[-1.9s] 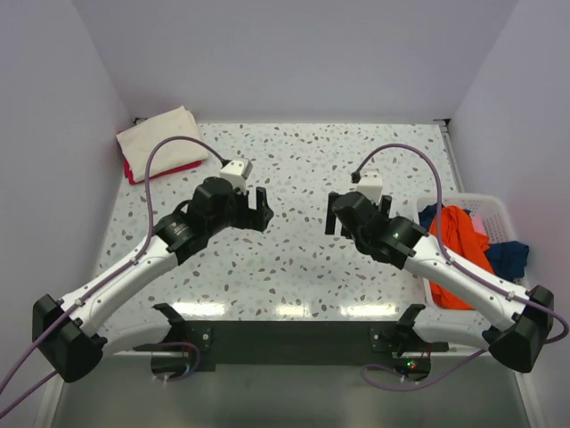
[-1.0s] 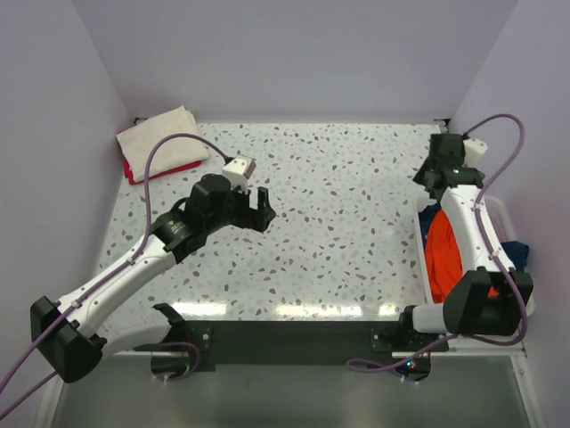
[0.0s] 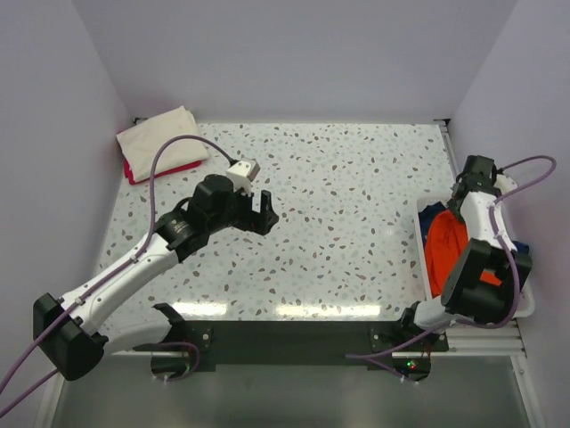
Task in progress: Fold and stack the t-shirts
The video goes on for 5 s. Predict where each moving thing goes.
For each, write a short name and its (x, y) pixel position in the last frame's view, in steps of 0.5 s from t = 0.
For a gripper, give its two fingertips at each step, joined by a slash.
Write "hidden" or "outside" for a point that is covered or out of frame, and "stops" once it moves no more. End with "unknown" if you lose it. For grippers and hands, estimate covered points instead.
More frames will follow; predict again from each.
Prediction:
orange t-shirt: (460, 256) (391, 212) (314, 202) (284, 244) (283, 245) (298, 224) (292, 202) stops
robot's left gripper: (251, 208)/(277, 218) (241, 201)/(269, 209) (215, 193)/(245, 194) (235, 255)/(257, 256) (242, 267)/(259, 267) (223, 213)/(223, 213) (203, 179)/(224, 170) (205, 230)/(224, 221) (209, 233)/(225, 224) (216, 236)/(228, 229) (220, 232)/(222, 231)
robot's right gripper: (460, 217)/(461, 217) (461, 137)/(461, 138) (341, 146)/(354, 148) (332, 243)/(348, 245) (325, 255)/(341, 257) (358, 206)/(358, 206) (349, 163)/(367, 168) (293, 247)/(310, 244) (285, 251)/(285, 251) (341, 231)/(341, 231) (342, 234)/(342, 234)

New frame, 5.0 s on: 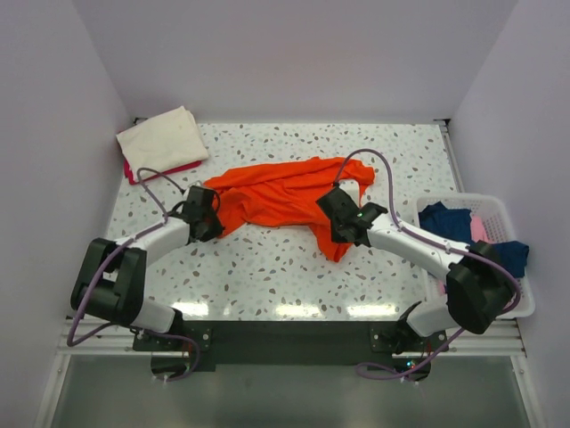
orange t-shirt: (289, 198) (287, 206) (284, 215) (283, 217) (283, 217) (284, 217) (288, 197) (298, 209) (284, 168) (274, 88) (288, 160)
robot's left gripper: (219, 232)/(219, 232) (180, 217)/(180, 217) (173, 229)/(173, 229) (177, 228)/(177, 228) (179, 228)/(179, 228) (180, 227)/(180, 227) (172, 191)/(172, 191) (137, 152)/(137, 152) (175, 106)/(175, 106) (153, 39)/(153, 39) (187, 190)/(187, 190)
robot's right gripper: (342, 235)/(342, 235) (342, 253)/(342, 253) (328, 278)/(351, 277) (348, 257)/(363, 261) (351, 248)/(365, 254) (360, 243)/(360, 243) (387, 180)/(387, 180) (443, 147)/(443, 147) (370, 79)/(370, 79) (387, 45)/(387, 45) (367, 204)/(367, 204)

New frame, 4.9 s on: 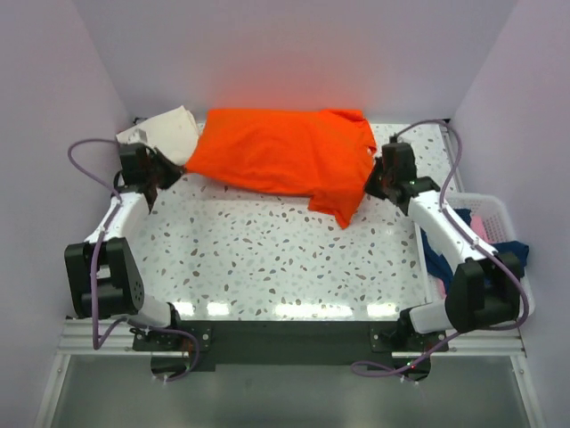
orange t-shirt: (288, 156) (289, 189) (289, 194) (289, 198) stops
robot's left gripper: (184, 169)/(184, 169) (187, 231)/(187, 231) (183, 244)/(183, 244) (190, 241)/(190, 241) (191, 228)/(191, 228) (193, 231)/(193, 231) (193, 233)/(193, 233) (187, 242)/(187, 242) (181, 249)/(187, 242) (190, 262)/(196, 256) (189, 264)/(191, 261)
robot's right gripper: (366, 186)/(366, 186) (377, 227)/(378, 227) (387, 232)/(388, 233) (381, 233)/(383, 234) (377, 211)/(378, 212) (377, 225)/(388, 229) (374, 235)/(377, 237) (382, 238)/(382, 238) stops

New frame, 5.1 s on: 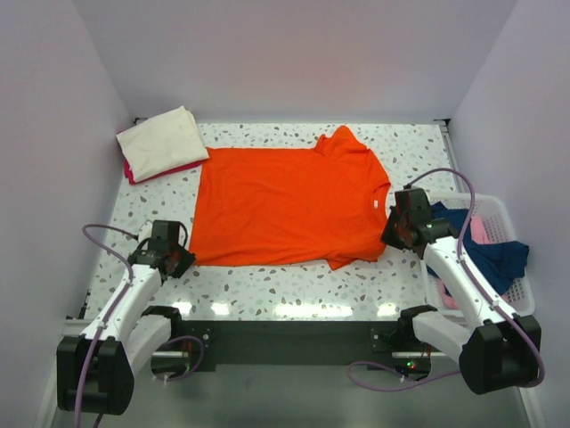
orange t-shirt: (289, 202) (289, 202) (290, 202) (290, 202) (291, 202) (292, 202) (292, 198) (293, 193) (294, 191) stops
robot's left gripper: (187, 266)/(191, 261) (186, 266)/(191, 260) (190, 258)/(190, 258) (189, 256)/(189, 256) (189, 250)/(189, 250) (197, 242)/(197, 242) (197, 221)/(197, 221) (195, 213)/(195, 213) (196, 204)/(196, 204) (197, 197)/(197, 197) (191, 201)/(200, 192)
robot's right gripper: (383, 239)/(384, 239) (383, 239)/(384, 239) (384, 240)/(384, 240) (386, 243)/(386, 243) (389, 240)/(389, 240) (384, 230)/(384, 230) (376, 210)/(376, 210) (379, 199)/(379, 199) (382, 197)/(382, 197) (382, 201)/(382, 201) (384, 199)/(388, 202)

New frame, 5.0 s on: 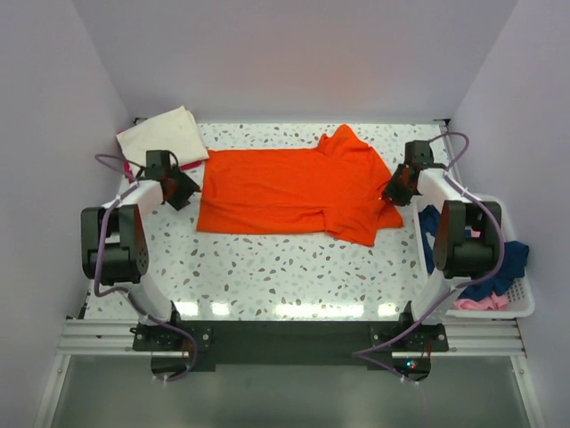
orange t-shirt: (297, 189) (297, 189) (296, 189) (294, 190) (291, 191) (289, 194) (286, 198) (286, 207) (287, 213) stops
robot's left gripper: (190, 201)/(199, 191) (187, 227)/(195, 218) (193, 238)/(201, 230) (200, 230)/(203, 227) (194, 227)/(194, 227) (183, 228)/(183, 228) (179, 227)/(179, 227) (178, 241)/(178, 241) (176, 251)/(185, 240) (192, 222)/(203, 214) (199, 206)/(211, 201)
robot's right gripper: (384, 198)/(389, 202) (383, 197)/(396, 205) (383, 214)/(394, 221) (383, 215)/(394, 222) (375, 224)/(387, 231) (371, 228)/(382, 234) (375, 236)/(375, 236) (382, 246)/(383, 246) (375, 250)/(391, 258) (362, 270)/(375, 275) (352, 274)/(359, 277)

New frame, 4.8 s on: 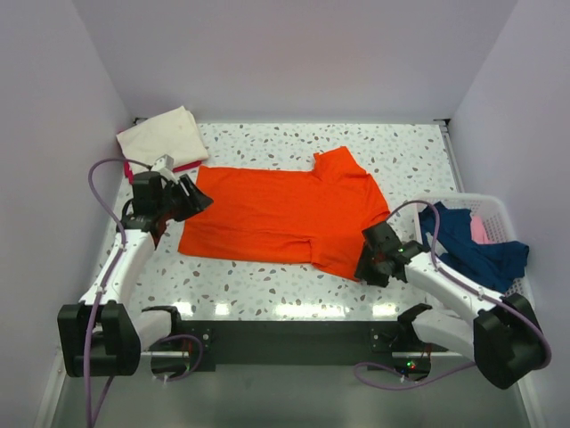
robot's right gripper: (355, 277)/(366, 282) (354, 267)/(355, 267) (337, 220)/(337, 220) (339, 202)/(339, 202) (336, 199)/(336, 199) (336, 195)/(338, 196) (343, 202)/(348, 205) (332, 230)/(347, 234) (326, 229)/(332, 231) (314, 216)/(315, 216) (303, 218)/(305, 218)

